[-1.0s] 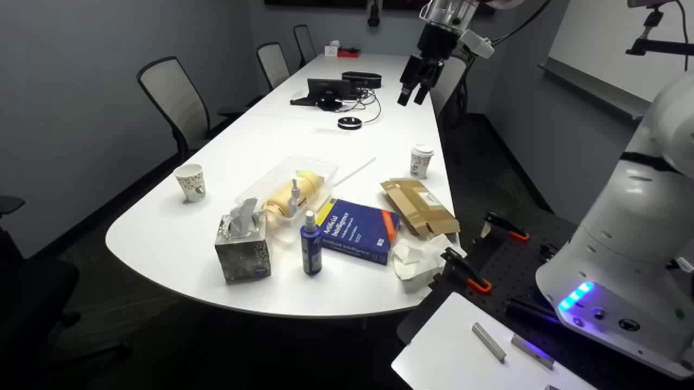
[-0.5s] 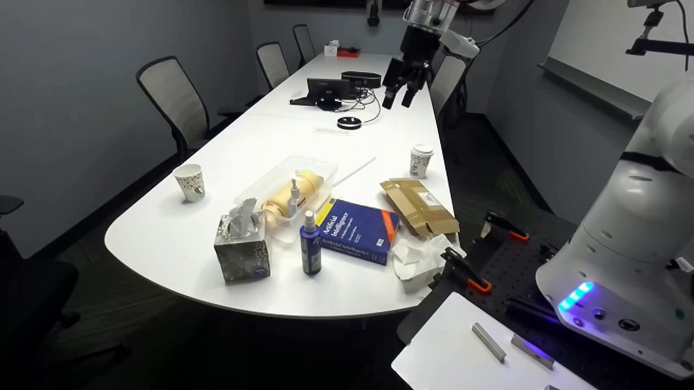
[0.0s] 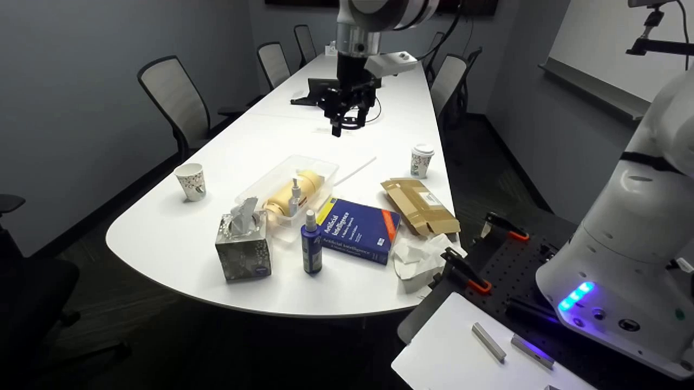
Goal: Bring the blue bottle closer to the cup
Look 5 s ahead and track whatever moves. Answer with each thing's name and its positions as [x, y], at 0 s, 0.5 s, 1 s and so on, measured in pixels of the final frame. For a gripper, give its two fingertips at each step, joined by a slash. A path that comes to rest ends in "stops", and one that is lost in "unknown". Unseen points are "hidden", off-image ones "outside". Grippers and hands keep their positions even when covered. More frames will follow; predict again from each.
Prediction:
blue spray bottle: [311, 246] [311, 246] [311, 246] [311, 246] [311, 246] [311, 246] [311, 246] [313, 233] [323, 209] [346, 179] [368, 149]
gripper: [359, 125]/[337, 135] [330, 156]/[308, 169] [316, 182]/[292, 196] [321, 206]/[293, 221] [324, 217]/[294, 230] [326, 218]/[301, 229] [316, 222]/[307, 226] [317, 216]/[309, 221] [330, 181]/[321, 184] [369, 130]/[361, 132] [384, 114]/[377, 115]

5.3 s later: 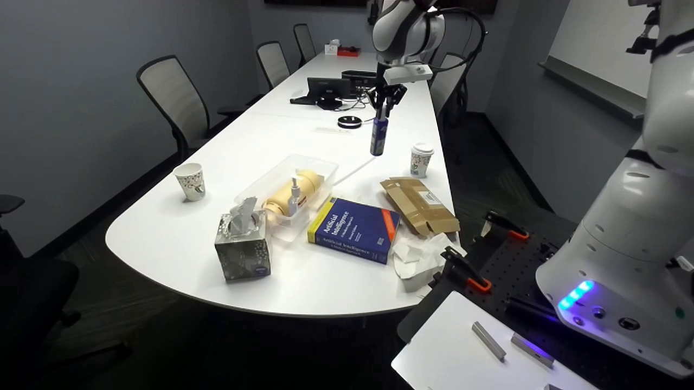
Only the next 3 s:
blue spray bottle: [380, 133] [382, 142] [386, 151] [387, 156] stops
gripper: [386, 116]/[379, 118] [389, 128]/[382, 129] [394, 136]/[387, 136] [394, 143]/[388, 144] [397, 137]/[380, 138] [383, 110]/[361, 113] [363, 105]/[339, 110]

